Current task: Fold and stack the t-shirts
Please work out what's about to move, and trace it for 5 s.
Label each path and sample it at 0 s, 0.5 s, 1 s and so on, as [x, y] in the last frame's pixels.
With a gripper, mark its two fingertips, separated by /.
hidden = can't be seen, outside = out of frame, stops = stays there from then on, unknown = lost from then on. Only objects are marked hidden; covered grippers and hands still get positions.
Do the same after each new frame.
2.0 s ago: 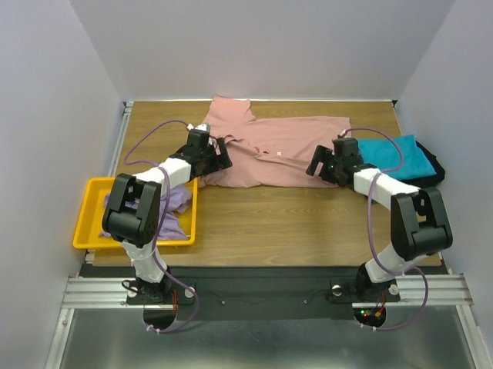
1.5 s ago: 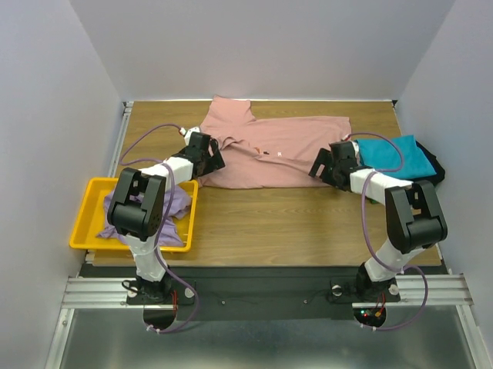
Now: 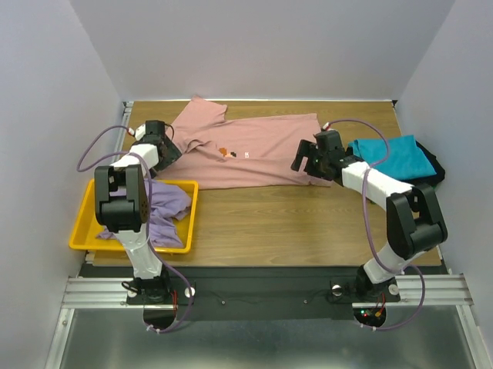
robot's left gripper: [157, 174]/[176, 160] [164, 159]/[184, 147] [171, 166]/[191, 155] [173, 161]/[193, 150] [195, 129]/[216, 121] [198, 140]/[218, 136] [200, 142]/[217, 139] [209, 142]/[209, 142] [211, 131]/[211, 131] [212, 122]/[218, 124] [192, 123]/[216, 125]
robot's right gripper: [293, 167]/[315, 173] [298, 164]/[321, 170] [309, 153]/[331, 161] [305, 155]/[327, 161] [297, 168]/[319, 172] stops

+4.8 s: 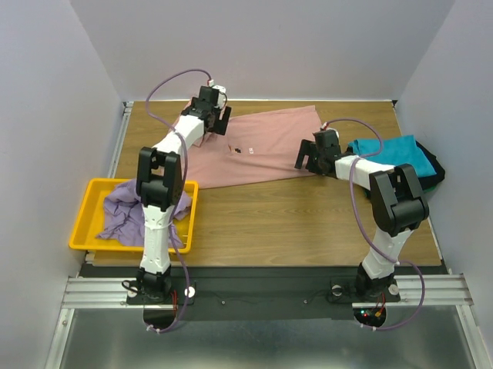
robot's left gripper: [197, 123]/[220, 129] [186, 137]/[204, 134] [192, 140]/[205, 137] [200, 141]/[200, 141] [192, 121]/[196, 120] [181, 130]/[199, 121] [185, 149]/[206, 141] [170, 163]/[190, 151] [167, 168]/[186, 155] [160, 170]/[180, 157] [197, 134]/[219, 129]
robot's right gripper: [299, 166]/[321, 171] [299, 166]/[321, 171] [299, 165]/[321, 171] [299, 165]/[321, 171] [299, 165]/[321, 171] [300, 165]/[322, 171] [303, 164]/[325, 169] [308, 145]/[329, 151] [312, 150]/[333, 158] [316, 158]/[338, 167] [313, 154]/[335, 160]

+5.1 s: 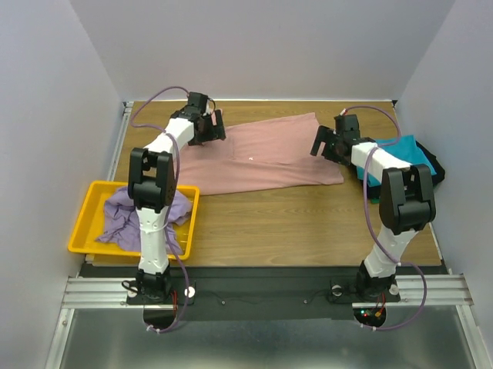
robot's left gripper: [202, 141]/[223, 137] [205, 136]/[226, 132] [184, 109]/[205, 103] [177, 87]/[199, 83] [176, 104]/[196, 100] [173, 106]/[188, 101] [183, 112]/[199, 104] [184, 114]/[192, 109] [189, 115]/[189, 115] [190, 106]/[190, 106] [190, 112]/[190, 112]
robot's right gripper: [313, 153]/[335, 160] [314, 157]/[336, 164] [315, 155]/[338, 161] [312, 137]/[334, 143] [312, 139]/[334, 145] [312, 142]/[333, 149] [317, 143]/[340, 150] [318, 151]/[340, 158] [318, 154]/[340, 162] [314, 136]/[336, 143] [303, 113]/[324, 118]

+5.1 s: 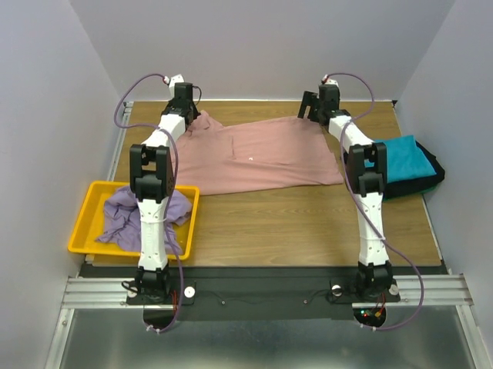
robot's left gripper: [190, 113]/[190, 113] [191, 110]/[191, 110] [190, 111]/[190, 111] [189, 118]/[189, 118] [184, 119]/[184, 119] [176, 112]/[176, 112] [178, 136]/[178, 136] [184, 144]/[184, 144] [185, 145]/[185, 145] [184, 145]/[184, 145] [178, 138]/[178, 138]
robot's right gripper: [302, 111]/[322, 115] [297, 108]/[316, 110] [305, 110]/[307, 110] [306, 117]/[306, 117] [317, 114]/[317, 114] [331, 118]/[331, 118] [331, 127]/[332, 127] [320, 136]/[327, 137] [318, 146]/[325, 147] [323, 137]/[323, 137] [334, 132]/[334, 132]

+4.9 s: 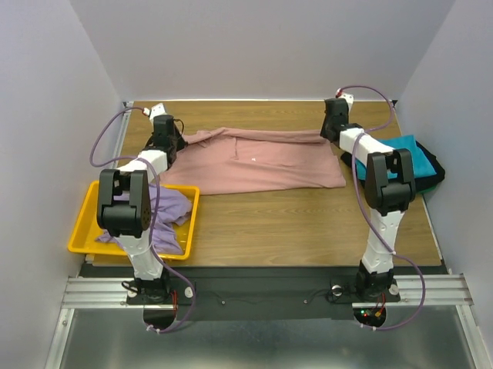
pink t-shirt: [250, 161] [254, 165] [254, 165] [254, 165] [254, 165] [255, 165] [257, 165] [257, 165] [257, 165] [262, 160] [254, 170]
robot's left gripper: [180, 140]/[180, 140] [177, 144]/[177, 144] [167, 158]/[188, 147] [195, 119]/[217, 111] [204, 137]/[208, 136] [206, 144]/[207, 144] [203, 173]/[217, 169] [207, 155]/[230, 146] [210, 152]/[230, 142] [224, 128]/[243, 118] [246, 122]/[264, 112]
robot's right gripper: [331, 131]/[331, 131] [338, 139]/[338, 139] [328, 140]/[351, 146] [303, 138]/[324, 143] [300, 144]/[320, 149] [302, 144]/[322, 149] [304, 143]/[324, 149] [304, 144]/[325, 149] [300, 133]/[321, 137] [301, 158]/[322, 164] [276, 204]/[299, 208]

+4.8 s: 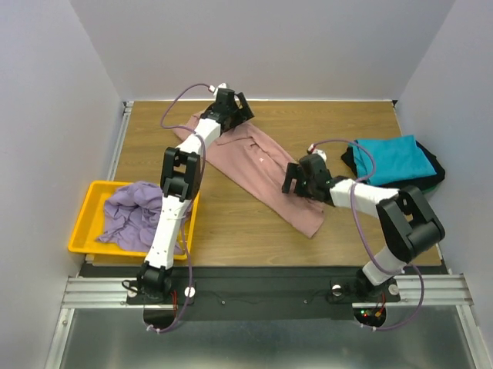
pink t-shirt: [256, 168] [252, 174] [250, 178] [250, 178] [250, 178] [250, 178] [250, 178] [253, 182] [256, 186] [254, 176] [252, 162]
robot's left gripper: [236, 124]/[254, 114] [257, 118]/[274, 109] [258, 111]/[272, 102] [262, 106]/[280, 100] [244, 200]/[265, 198] [234, 248]/[259, 242] [226, 256]/[245, 249] [242, 251]/[242, 251] [242, 264]/[242, 264] [243, 228]/[243, 228] [237, 185]/[237, 185]
robot's right gripper: [283, 190]/[306, 194] [259, 226]/[282, 226] [261, 240]/[284, 235] [272, 220]/[297, 218] [276, 230]/[300, 229] [281, 232]/[305, 232] [288, 233]/[305, 234] [293, 238]/[293, 238] [306, 248]/[306, 248] [297, 215]/[297, 215] [291, 175]/[291, 175]

